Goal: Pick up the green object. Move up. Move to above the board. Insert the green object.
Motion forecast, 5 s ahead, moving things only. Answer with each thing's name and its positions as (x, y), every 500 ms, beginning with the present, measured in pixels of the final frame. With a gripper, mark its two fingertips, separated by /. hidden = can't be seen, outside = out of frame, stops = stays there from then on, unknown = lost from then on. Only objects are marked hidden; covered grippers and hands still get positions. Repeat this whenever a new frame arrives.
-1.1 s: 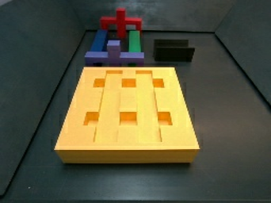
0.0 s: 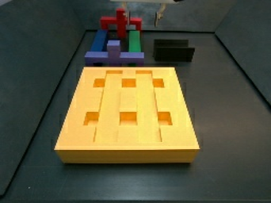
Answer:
green bar: (135, 46) (135, 46) (135, 46) (135, 46) (135, 46) (135, 46) (135, 46) (135, 39) (136, 26) hidden hidden
robot gripper: (129, 25)/(155, 28) (124, 39)/(151, 40) (122, 47)/(148, 48) (121, 48)/(147, 48) (125, 48)/(144, 48) (128, 48)/(142, 48) (128, 47)/(142, 47) (129, 39)/(142, 39) (130, 23)/(144, 23) outside outside

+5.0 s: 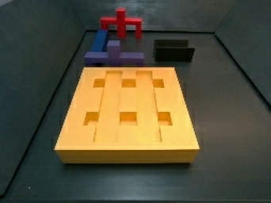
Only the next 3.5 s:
green bar: hidden hidden hidden (108, 23) (109, 54) (110, 75) (110, 91) (108, 96)
robot gripper: outside outside outside outside (97, 49)/(125, 51) (99, 71)/(125, 72) (101, 87)/(124, 88) (99, 91)/(122, 93)

